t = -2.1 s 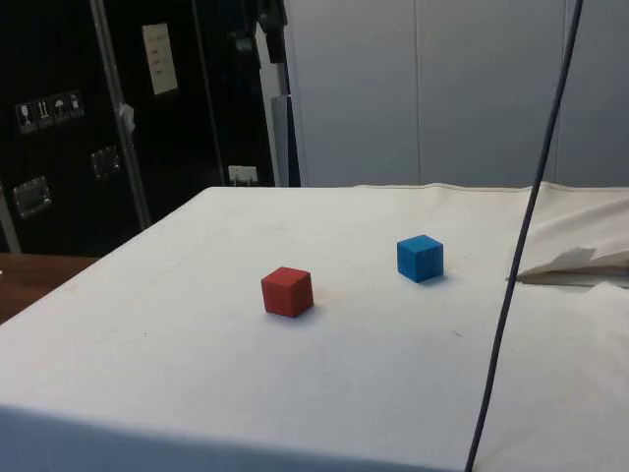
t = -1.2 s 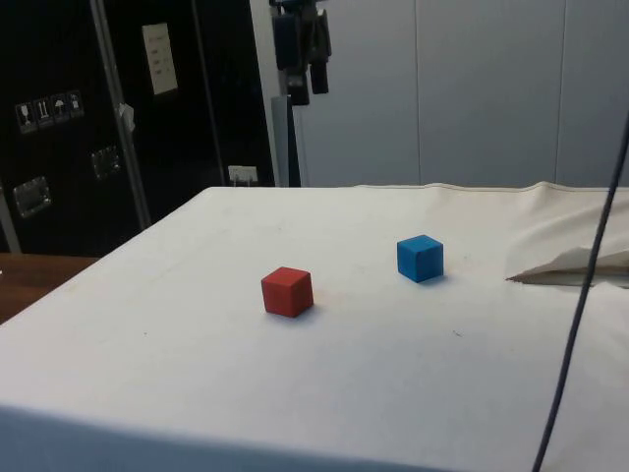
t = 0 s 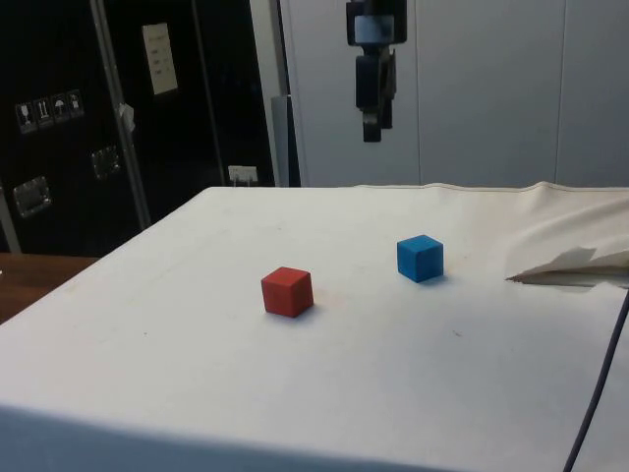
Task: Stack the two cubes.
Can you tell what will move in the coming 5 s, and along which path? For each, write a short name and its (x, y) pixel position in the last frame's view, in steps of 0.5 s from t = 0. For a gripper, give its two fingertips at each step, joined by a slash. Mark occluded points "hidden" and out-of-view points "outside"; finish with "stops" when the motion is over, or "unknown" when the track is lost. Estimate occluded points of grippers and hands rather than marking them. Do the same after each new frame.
blue cube: (421, 259) (421, 259) (421, 259) (421, 259) (421, 259) (421, 259) (421, 259) (424, 259) (415, 245) (396, 227) (376, 215)
robot gripper: (372, 139)/(384, 127) (390, 163)/(404, 149) (406, 188)/(421, 173) (404, 212)/(425, 194) (402, 233)/(428, 213) (401, 250)/(431, 230) (402, 260)/(432, 240) (408, 263)/(429, 245) (400, 250)/(420, 232) (382, 232)/(402, 214) (362, 220)/(382, 201)

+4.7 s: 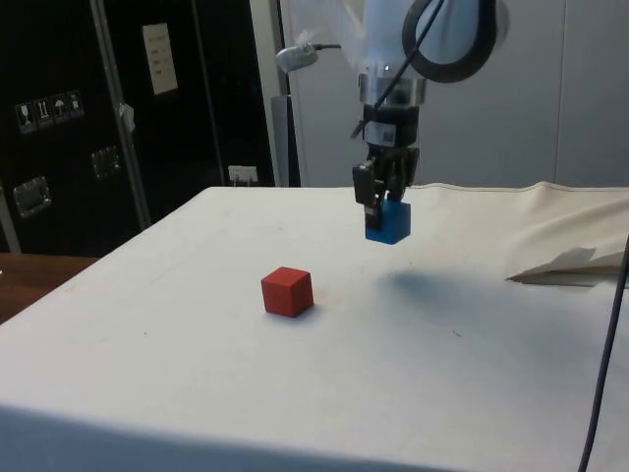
blue cube: (388, 221) (369, 210) (351, 208) (333, 206) (317, 209) (293, 218) (278, 228) (278, 243) (280, 254) (281, 258) (282, 259)
robot gripper: (374, 226)/(393, 208) (355, 215)/(374, 197) (337, 213)/(356, 194) (318, 210)/(338, 192) (302, 215)/(322, 194) (277, 225)/(298, 203) (262, 233)/(283, 213) (262, 248)/(283, 226) (265, 260)/(285, 237) stops

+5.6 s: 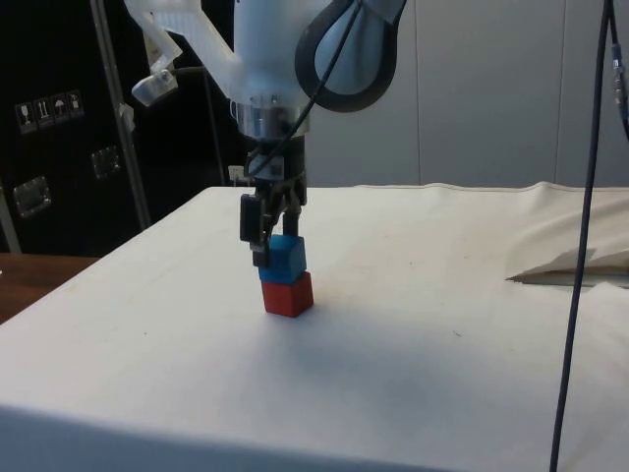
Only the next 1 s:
robot gripper: (260, 265)/(291, 238) (255, 245)/(285, 219) (250, 207)/(282, 183)

